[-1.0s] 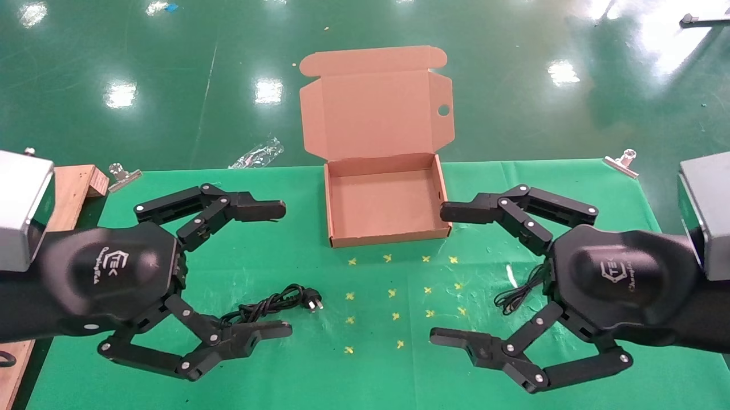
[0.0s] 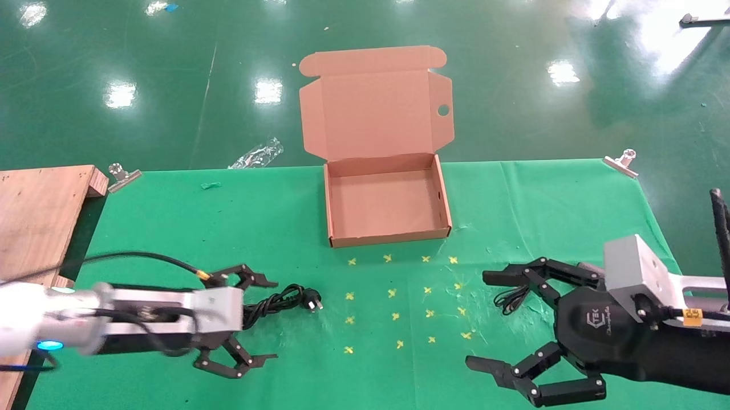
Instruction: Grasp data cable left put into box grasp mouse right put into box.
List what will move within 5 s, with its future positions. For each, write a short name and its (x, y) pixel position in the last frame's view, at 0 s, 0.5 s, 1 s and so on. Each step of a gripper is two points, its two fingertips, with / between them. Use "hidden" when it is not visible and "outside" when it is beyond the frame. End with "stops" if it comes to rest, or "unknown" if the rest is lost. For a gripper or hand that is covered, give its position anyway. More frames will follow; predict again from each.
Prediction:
black bundled power cable: (269, 306) (269, 306) (269, 306) (269, 306) (269, 306) (269, 306) (269, 306) (269, 305) (270, 304) (313, 271) (384, 217)
black wired mouse: (602, 285) (602, 285) (602, 285) (602, 285) (602, 285) (602, 285) (602, 285) (602, 286) (598, 287) (569, 253) (522, 195)
robot's left gripper: (264, 351)/(267, 297) (267, 332)/(268, 287) (270, 330)/(269, 286) (270, 330)/(269, 286) (270, 330)/(269, 286) (270, 330)/(269, 287) (272, 324)/(272, 292) (274, 315)/(274, 301) (274, 312)/(274, 302) (283, 301)/(283, 291) (367, 225)/(366, 215)
robot's right gripper: (488, 347)/(499, 282) (511, 366)/(523, 304) (542, 378)/(548, 324) (547, 321)/(545, 277) (531, 306)/(529, 263) (531, 305)/(529, 265) (528, 301)/(526, 271) (525, 293)/(525, 280) (520, 280)/(520, 276) (521, 239)/(521, 236) (535, 173)/(536, 169)

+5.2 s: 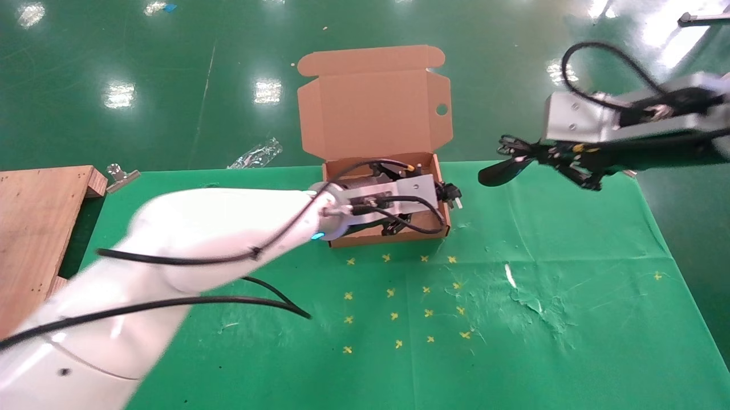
black wired mouse: (503, 172) (515, 194) (395, 186) (361, 202) (361, 199) stops
robot's left gripper: (392, 209)/(391, 199) (386, 198)/(384, 186) (305, 174)/(295, 150) (296, 180)/(280, 142) (298, 182)/(280, 141) (299, 182)/(281, 141) (297, 193)/(279, 152) (299, 238)/(281, 198) (310, 274)/(293, 228) (313, 297)/(300, 237) (279, 322)/(277, 228)
robot's right gripper: (537, 152)/(537, 147) (503, 124)/(504, 119) (394, 139)/(394, 135) (377, 171)/(376, 167) (377, 174)/(377, 163) (376, 194)/(379, 165) (385, 215)/(397, 166) (407, 239)/(422, 178) (442, 290)/(452, 206) (457, 315)/(462, 220) (457, 315)/(462, 221)

